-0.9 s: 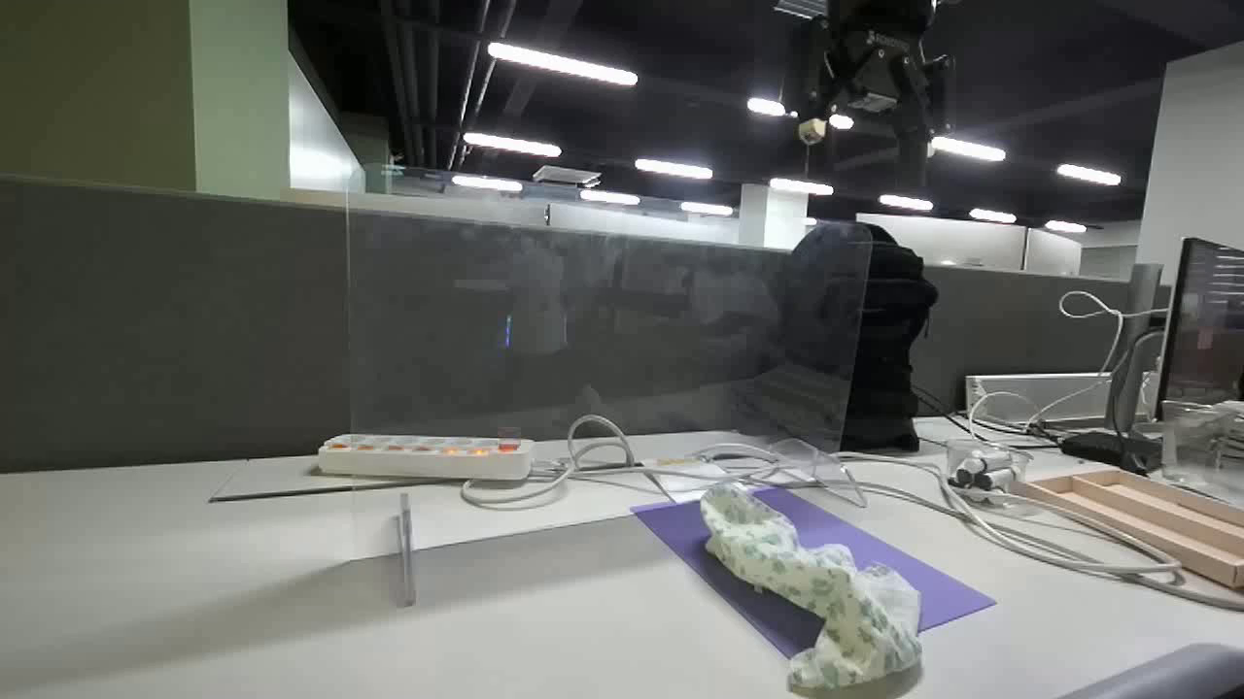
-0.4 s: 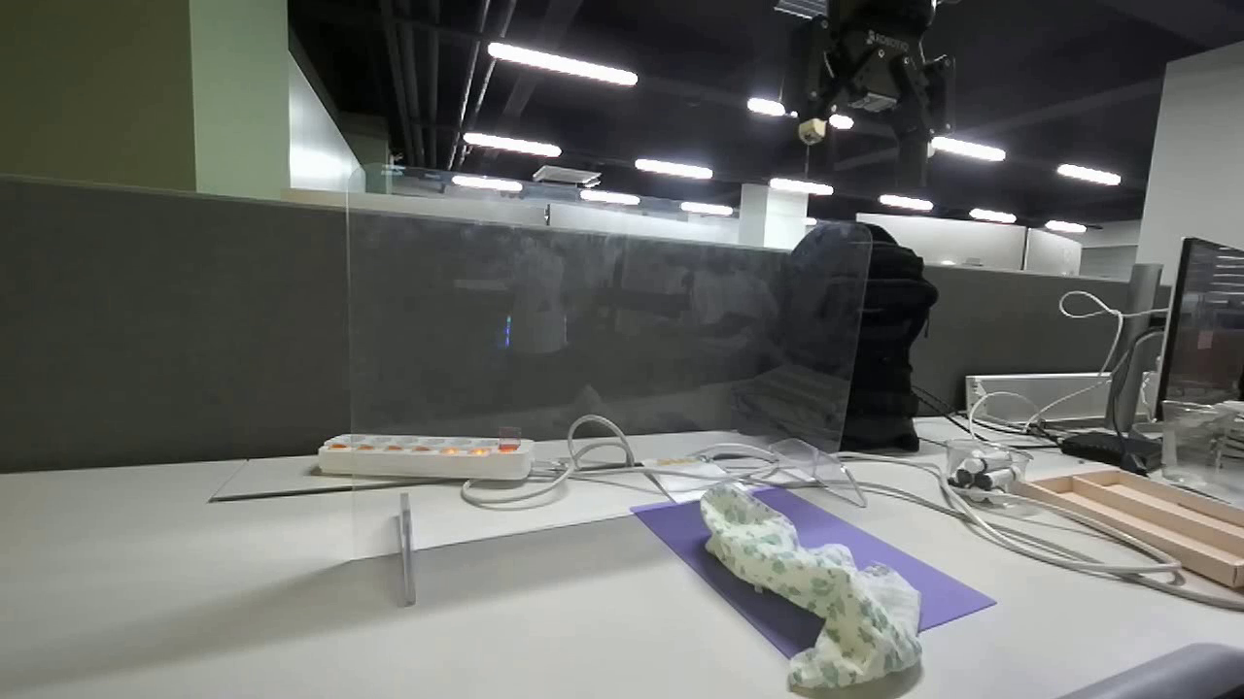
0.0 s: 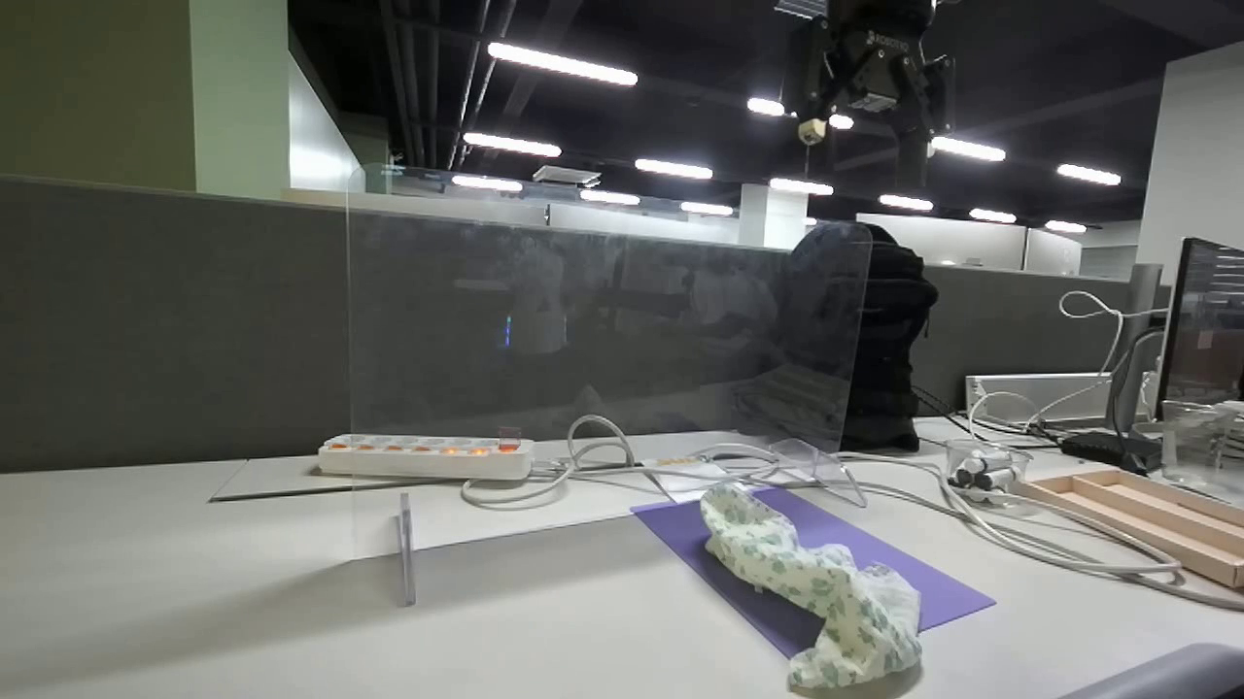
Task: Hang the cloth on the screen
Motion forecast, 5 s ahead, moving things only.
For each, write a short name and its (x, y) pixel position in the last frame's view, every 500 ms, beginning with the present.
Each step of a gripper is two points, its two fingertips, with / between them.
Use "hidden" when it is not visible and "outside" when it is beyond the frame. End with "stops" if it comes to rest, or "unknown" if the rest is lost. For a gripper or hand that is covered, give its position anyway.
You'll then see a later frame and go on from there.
green patterned white cloth: (818, 588) (818, 588) (818, 588) (818, 588) (818, 588) (818, 588) (818, 588) (818, 588) (811, 578) (763, 517) (689, 435)
gripper: (904, 190)/(824, 177) (872, 244)/(797, 240) (867, 356)/(793, 361) (859, 386)/(785, 392) (856, 416)/(790, 421) (806, 457)/(757, 469) (761, 481)/(718, 497) (736, 499)/(715, 507) (726, 483)/(726, 483) (709, 394)/(708, 394) (676, 262)/(675, 262)

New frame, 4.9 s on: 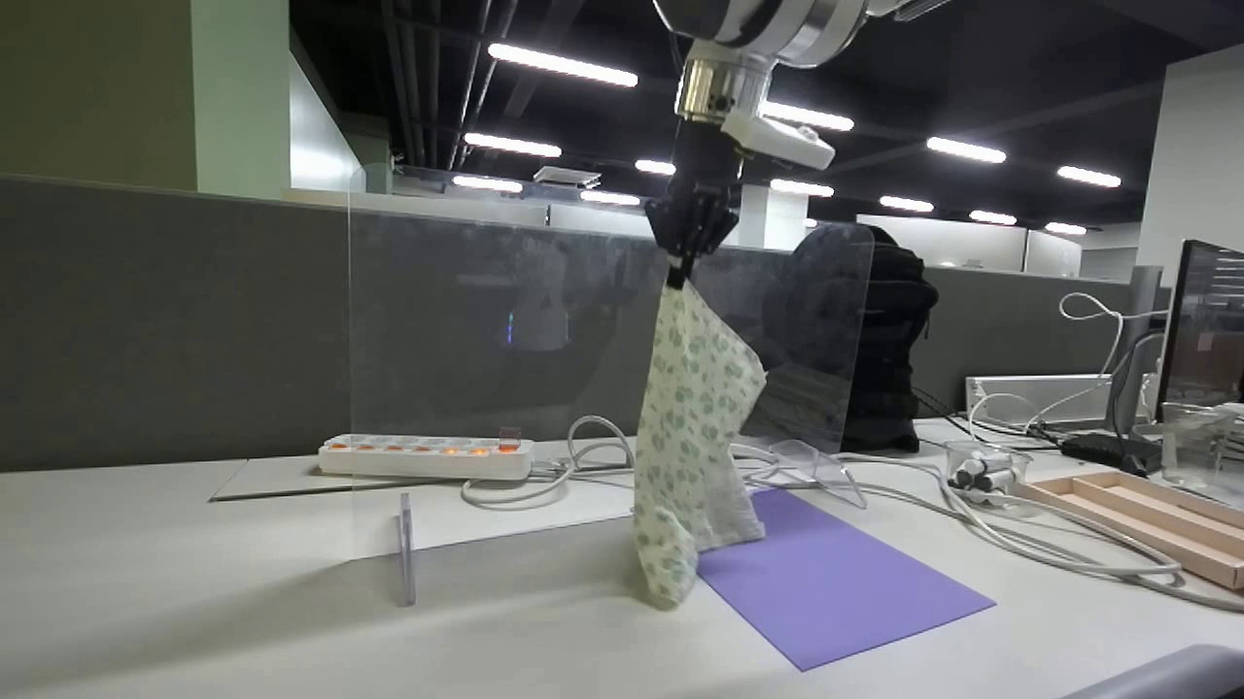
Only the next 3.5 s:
green patterned white cloth: (694, 439) (677, 423) (663, 398) (653, 333) (634, 258) (623, 237) (628, 246) (630, 254)
gripper: (677, 286)/(676, 286) (679, 266)/(678, 266) (666, 259)/(665, 259) (637, 202)/(636, 202) (603, 126)/(602, 126) (618, 121)/(617, 121) (632, 162)/(624, 163) (654, 172)/(619, 175)

